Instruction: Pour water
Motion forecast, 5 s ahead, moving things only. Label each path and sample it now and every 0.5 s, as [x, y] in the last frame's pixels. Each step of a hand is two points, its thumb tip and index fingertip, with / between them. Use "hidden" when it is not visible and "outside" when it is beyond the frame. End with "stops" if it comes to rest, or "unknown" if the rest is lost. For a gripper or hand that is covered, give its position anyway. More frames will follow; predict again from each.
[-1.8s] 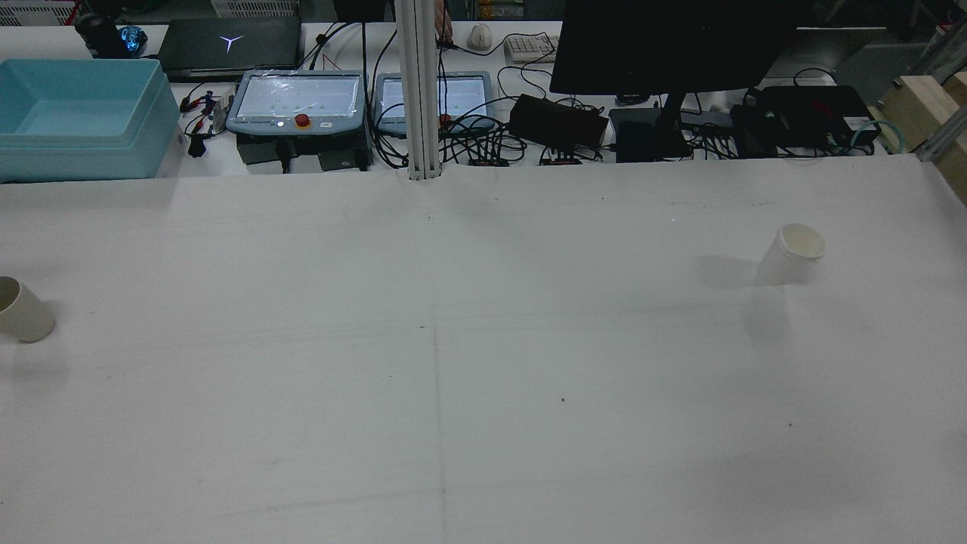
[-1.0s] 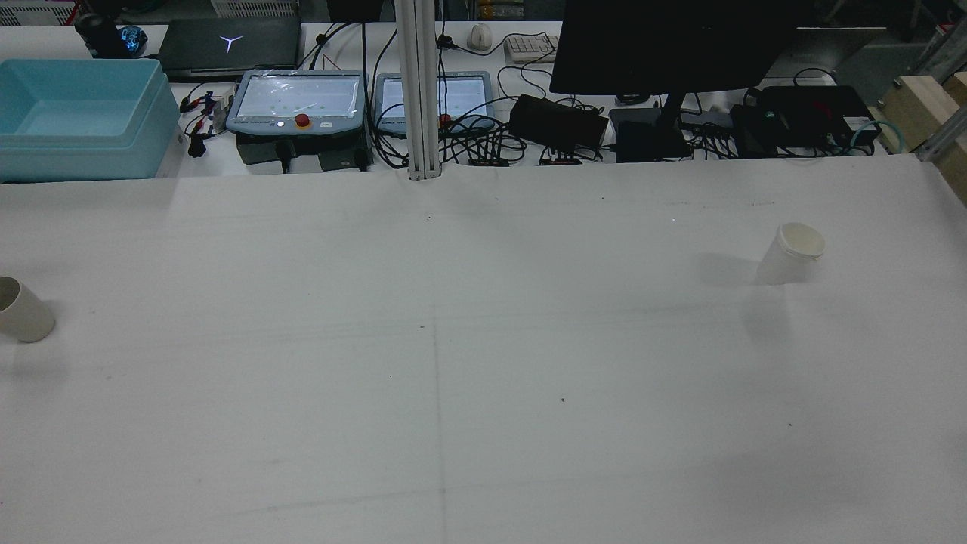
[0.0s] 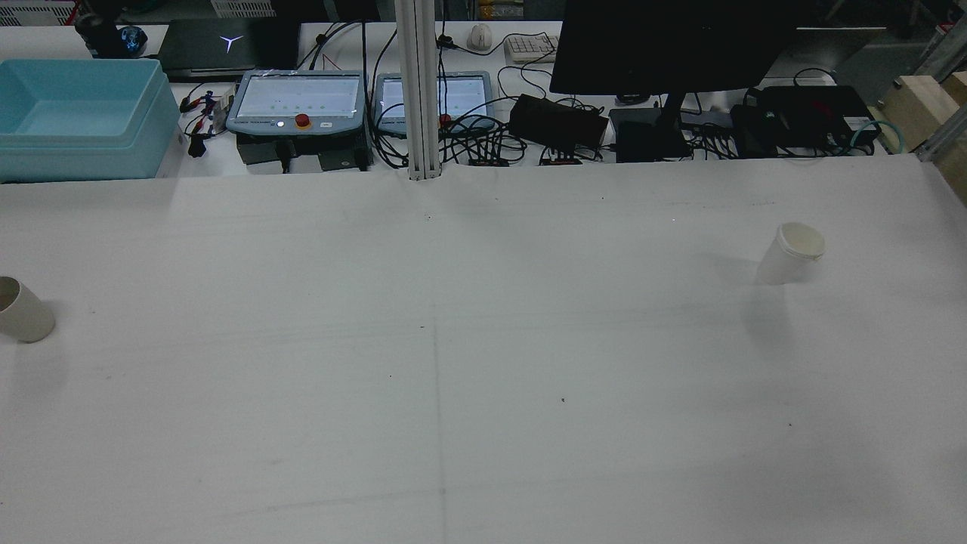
beige paper cup: [18, 310] [18, 310] [18, 310] [18, 310] [18, 310] [18, 310] [21, 310] [20, 310] [26, 294] [42, 262] [53, 236]
left robot hand: outside outside outside outside outside [6, 338]/[26, 238] [21, 336]/[37, 237] [30, 332]/[54, 241] [41, 312]/[68, 226] [61, 279]/[88, 195] [74, 252]/[98, 169]
right robot hand: outside [918, 192]/[900, 139] [908, 198]/[887, 145] [902, 202]/[883, 146] [896, 205]/[880, 147] [892, 208]/[877, 148] [891, 209]/[876, 148] [891, 209]/[876, 148] [900, 205]/[882, 144] [920, 236]/[902, 179] [918, 264]/[900, 209]

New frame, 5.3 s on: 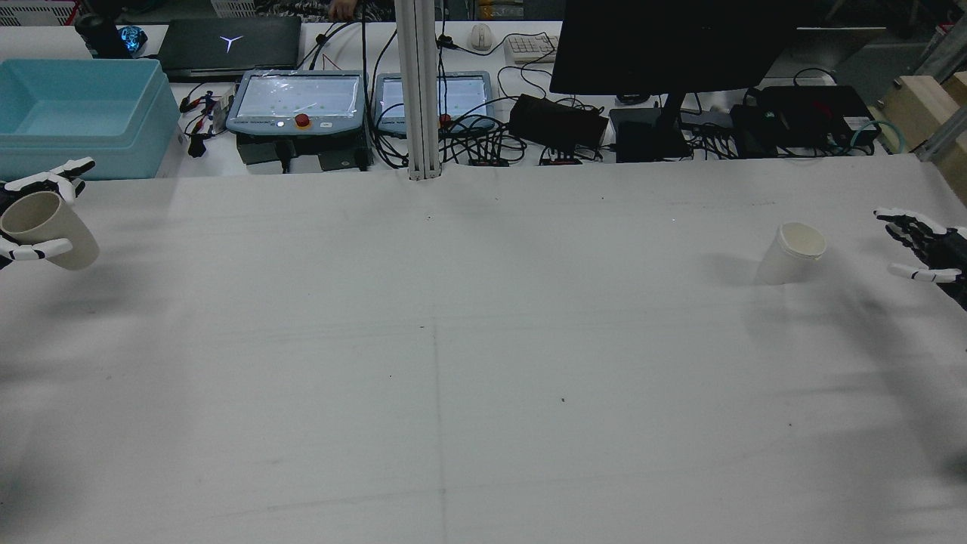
beige paper cup: [50, 230] [47, 230] [41, 235] [36, 239] [41, 243] [107, 239] [174, 234] [251, 238] [361, 266] [471, 295] [474, 261]
white paper cup: [790, 254] [790, 254] [792, 256] [794, 258] [800, 250] [829, 180] [858, 110] [853, 60] [749, 72] [644, 84] [572, 153]
left robot hand: [71, 243]/[94, 162] [66, 243]/[89, 159] [60, 249]/[83, 164] [54, 254]/[77, 169] [58, 258]/[82, 173] [126, 255]/[150, 171] [194, 252]/[218, 168] [271, 258]/[296, 175] [379, 293]/[406, 210] [487, 328]/[515, 245] [492, 289]/[518, 210]
right robot hand: [888, 267]/[873, 213] [850, 281]/[840, 216] [825, 280]/[821, 223] [800, 279]/[803, 229] [782, 270]/[791, 224] [806, 210]/[815, 150] [830, 149]/[840, 75] [824, 108]/[832, 24] [730, 125]/[726, 39] [636, 141]/[620, 55] [572, 202]/[549, 114]

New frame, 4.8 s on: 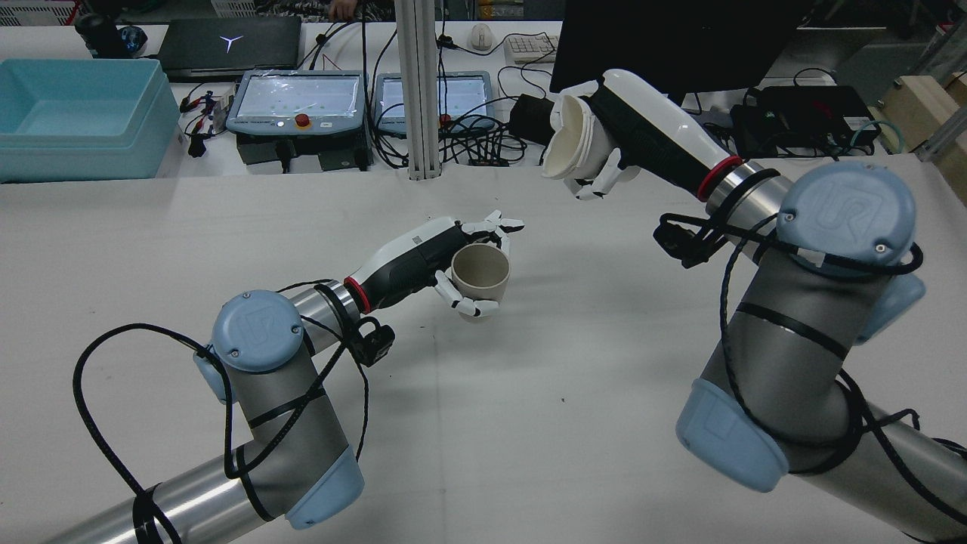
beige paper cup: [481, 275] [463, 236] [366, 227] [244, 225] [91, 231] [22, 256] [10, 277] [8, 282] [21, 284] [51, 300] [74, 309]
white paper cup: [579, 141] [559, 177] [706, 103] [876, 12] hidden [955, 184] [907, 239] [902, 245] [910, 268] [914, 283] [913, 284]
left robot hand: [497, 305]/[524, 225] [483, 260]/[507, 181] [387, 246]/[411, 167] [264, 241]/[291, 162] [110, 248]/[142, 163] [34, 274]/[68, 182] [24, 299]/[48, 194] [24, 303]/[41, 196] [41, 306]/[56, 201] [73, 322]/[88, 222] [96, 330]/[102, 230]
right robot hand: [579, 190]/[554, 103] [559, 223]/[538, 135] [692, 144]/[676, 75] [848, 47]/[836, 0] outside [950, 212]/[944, 169] [884, 258]/[887, 210] [879, 262]/[878, 216] [910, 261]/[900, 196] [944, 246]/[934, 164] [960, 235]/[954, 150]

